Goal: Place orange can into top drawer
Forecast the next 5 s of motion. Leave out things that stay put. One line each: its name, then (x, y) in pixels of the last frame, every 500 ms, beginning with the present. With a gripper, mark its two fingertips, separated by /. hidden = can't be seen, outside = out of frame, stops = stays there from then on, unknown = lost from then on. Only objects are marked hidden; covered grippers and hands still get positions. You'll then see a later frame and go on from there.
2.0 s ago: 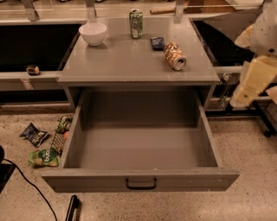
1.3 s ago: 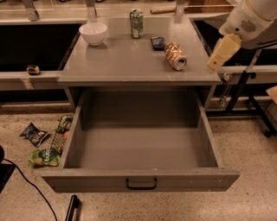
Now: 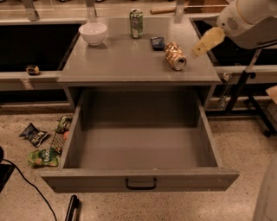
orange can: (175, 56) (175, 56) (175, 56) (175, 56) (175, 56) (176, 56) (176, 50) (177, 41) (178, 28) (174, 26) (171, 25)
robot gripper with yellow fingers: (192, 55)/(199, 43) (179, 50)/(187, 39) (170, 52)/(178, 41) (162, 55)/(172, 44) (161, 58)/(171, 48) (162, 59)/(170, 51) (165, 54)/(171, 46) (167, 46)/(172, 37) (169, 35)/(174, 25) (166, 33)/(171, 23) (163, 32)/(169, 21)

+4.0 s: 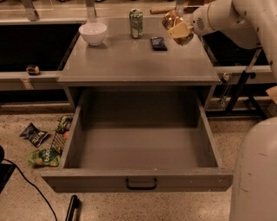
orange can: (178, 28) (174, 26) (171, 25) (161, 28) (159, 37) (154, 39) (145, 46) (134, 64) (128, 80) (126, 93) (125, 113)
robot gripper with yellow fingers: (169, 35)/(174, 25) (166, 33)/(171, 23) (163, 32)/(169, 21) (156, 36)/(162, 24) (155, 45)/(159, 33) (151, 48)/(154, 35) (143, 58)/(145, 42) (132, 77)/(132, 58) (125, 93)/(126, 74) (123, 105)/(125, 88) (121, 123)/(124, 109)

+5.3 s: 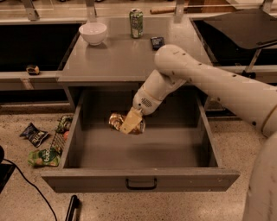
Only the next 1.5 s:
orange can: (127, 123) (131, 134) (135, 141) (138, 143)
robot gripper with yellow fingers: (122, 132)/(126, 120) (126, 141)/(131, 130) (129, 148)/(134, 138) (131, 150)/(136, 140)

